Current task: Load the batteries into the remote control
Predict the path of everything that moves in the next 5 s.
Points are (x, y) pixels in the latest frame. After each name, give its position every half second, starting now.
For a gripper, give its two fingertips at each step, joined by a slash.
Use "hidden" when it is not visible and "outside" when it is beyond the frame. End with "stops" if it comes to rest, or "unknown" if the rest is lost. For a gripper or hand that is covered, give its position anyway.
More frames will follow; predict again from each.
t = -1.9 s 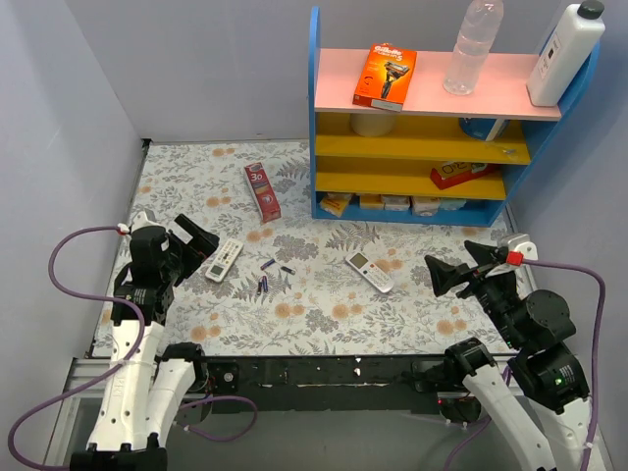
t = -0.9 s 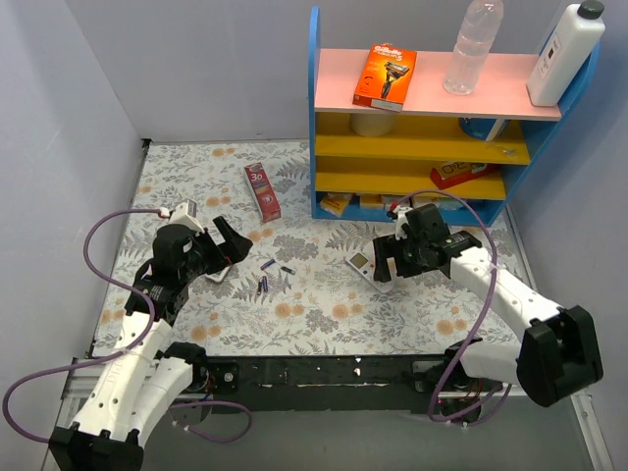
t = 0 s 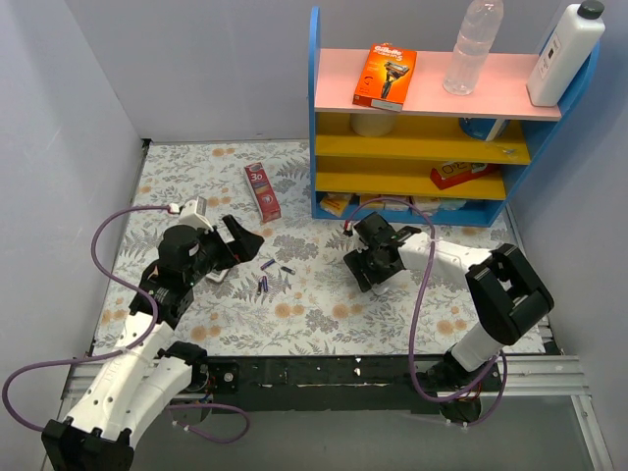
white remote control with display: (369, 272) (347, 276) (303, 246) (290, 241) (287, 239) (285, 237) (282, 236) (278, 238) (278, 238) (284, 232) (291, 230)
white battery cover: hidden hidden hidden hidden hidden hidden hidden hidden (289, 250) (295, 246) (303, 246)
robot's left gripper: (234, 246)/(262, 238) (248, 251)/(272, 245) (269, 232)/(286, 241) (281, 226)/(291, 235) (287, 227)/(290, 230) (282, 225)/(287, 221) (273, 227)/(280, 219) (270, 230)/(278, 221) (259, 229)/(280, 215) (268, 211)/(284, 218) (287, 211)/(287, 224)
robot's right gripper: (362, 288)/(380, 277) (343, 288)/(355, 280) (304, 268)/(310, 259) (295, 265)/(298, 256) (293, 266)/(295, 258) (294, 259)/(305, 242) (284, 262)/(303, 240) (283, 260)/(292, 250) (284, 260)/(288, 256) (300, 243)/(302, 238) (304, 250)/(304, 246)

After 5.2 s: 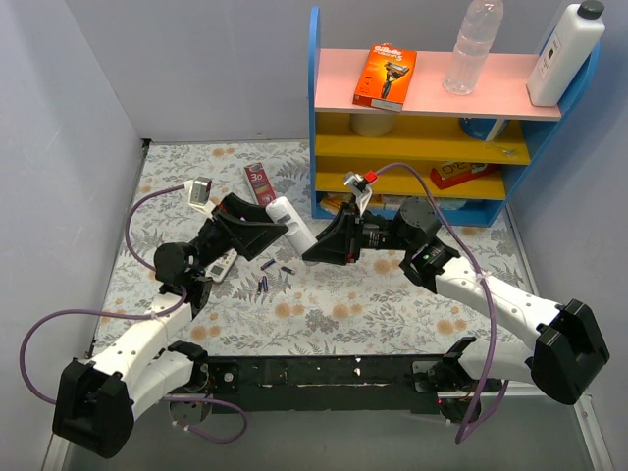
white remote control with display: (293, 230) (290, 230) (289, 228) (295, 243) (298, 247) (298, 250) (298, 250) (298, 249) (298, 249) (299, 254) (300, 261)
white battery cover: (305, 246) (303, 246) (303, 244) (305, 260) (305, 264) (304, 266) (303, 267) (303, 266) (303, 266) (304, 270) (306, 275)
robot's left gripper: (287, 210)/(286, 224) (291, 213)/(290, 219) (289, 210)/(289, 211) (293, 227)/(295, 224) (298, 232)/(302, 228) (300, 235)/(303, 232) (300, 236)/(303, 232) (300, 235)/(303, 232) (300, 233)/(303, 230) (300, 240)/(304, 236) (300, 248)/(305, 245)
robot's right gripper: (302, 252)/(302, 249) (299, 252)/(299, 249) (298, 256)/(301, 241) (316, 254)/(328, 224) (319, 267)/(321, 233) (311, 274)/(310, 250) (309, 272)/(308, 253) (308, 272)/(307, 257) (308, 267)/(307, 256) (311, 271)/(311, 264) (314, 277)/(314, 271)

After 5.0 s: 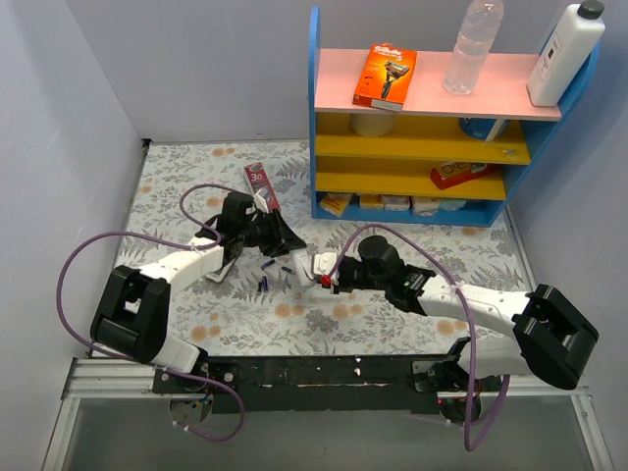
white remote control with display: (300, 261) (299, 269) (310, 274) (302, 270) (292, 265) (278, 262) (248, 266) (236, 270) (232, 275) (242, 276) (258, 278)
white battery cover: (306, 276) (308, 280) (319, 285) (324, 287) (329, 289) stops
robot's left gripper: (300, 248)/(305, 245) (299, 256)/(304, 253) (310, 258)/(316, 256) (313, 259)/(320, 257) (310, 258)/(316, 256) (272, 238)/(278, 236) (240, 250)/(245, 247) (221, 258)/(227, 255) (221, 260)/(226, 257) (227, 260)/(232, 257) (252, 262)/(257, 259)
robot's right gripper: (314, 277)/(314, 271) (320, 284)/(321, 279) (319, 280)/(325, 270) (320, 281)/(328, 274) (330, 284)/(336, 278) (316, 278)/(336, 258) (298, 267)/(316, 246) (283, 267)/(295, 254) (286, 276)/(293, 265) (292, 269)/(292, 269) (307, 271)/(307, 271)

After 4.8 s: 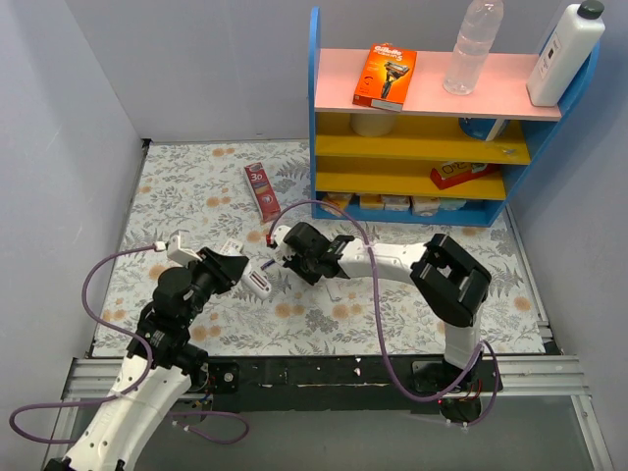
white remote control with display: (249, 276) (272, 281) (284, 272) (289, 266) (291, 263) stops
robot's left gripper: (240, 259)/(245, 256) (266, 268)/(270, 265) (278, 257)/(281, 255) (282, 251)/(284, 249) (286, 247)/(288, 246) stops
robot's right gripper: (304, 274)/(304, 274) (306, 259)/(306, 259) (307, 270)/(307, 270) (304, 275)/(304, 275) (301, 272)/(301, 272) (301, 272)/(301, 272) (299, 271)/(299, 271) (298, 273)/(299, 272) (297, 275)/(300, 273) (293, 276)/(301, 270) (289, 273)/(299, 264)

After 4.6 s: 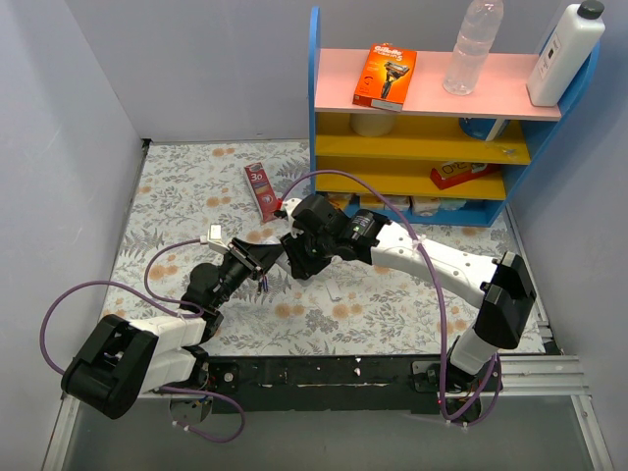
white remote control with display: (285, 259) (289, 261) (293, 263) (297, 262) (299, 260) (299, 261) (299, 262) (299, 264) (298, 269) (296, 274) (289, 265)
robot's left gripper: (283, 247)/(284, 244) (285, 247)/(286, 244) (289, 248)/(289, 246) (294, 244)/(294, 242) (295, 244)/(296, 243) (296, 244)/(296, 242) (296, 245)/(296, 243) (298, 248)/(298, 246) (297, 252)/(299, 250) (298, 255)/(300, 254) (284, 245)/(287, 244)
robot's right gripper: (293, 276)/(300, 269) (286, 272)/(298, 260) (303, 269)/(306, 251) (311, 282)/(309, 271) (310, 283)/(308, 275) (309, 283)/(307, 275) (307, 280)/(306, 276) (306, 282)/(306, 282) (303, 284)/(303, 284) (297, 282)/(297, 282) (280, 273)/(283, 263)

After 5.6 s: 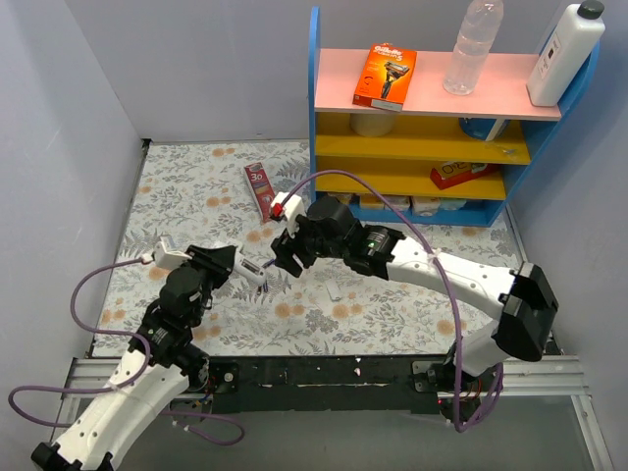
white remote control with display: (240, 263) (199, 271) (188, 279) (189, 278) (191, 276) (193, 275) (194, 274) (196, 273) (200, 272) (203, 271) (207, 270)
black battery: (251, 268) (212, 275) (201, 282) (202, 281) (204, 279) (206, 278) (208, 277) (209, 277) (212, 276) (216, 276) (220, 277)
purple battery: (265, 284) (265, 284) hidden hidden hidden hidden hidden hidden hidden hidden (318, 280)
black battery: (259, 287) (259, 287) hidden hidden hidden hidden hidden hidden (283, 295) stops
robot's left gripper: (227, 250)/(231, 246) (178, 262)/(182, 256) (171, 267)/(176, 262) (172, 265)/(177, 259) (174, 263)/(179, 258) (178, 261)/(182, 256) (179, 261)/(184, 256) (180, 260)/(185, 255) (185, 259)/(189, 254) (190, 258)/(194, 253) (194, 257)/(199, 253)
robot's right gripper: (274, 263)/(287, 241) (265, 286)/(273, 261) (248, 289)/(252, 263) (253, 296)/(255, 270) (252, 295)/(254, 272) (253, 298)/(255, 275) (255, 297)/(255, 282) (265, 303)/(264, 294) (291, 301)/(290, 292) (284, 296)/(300, 276) (274, 285)/(300, 278)

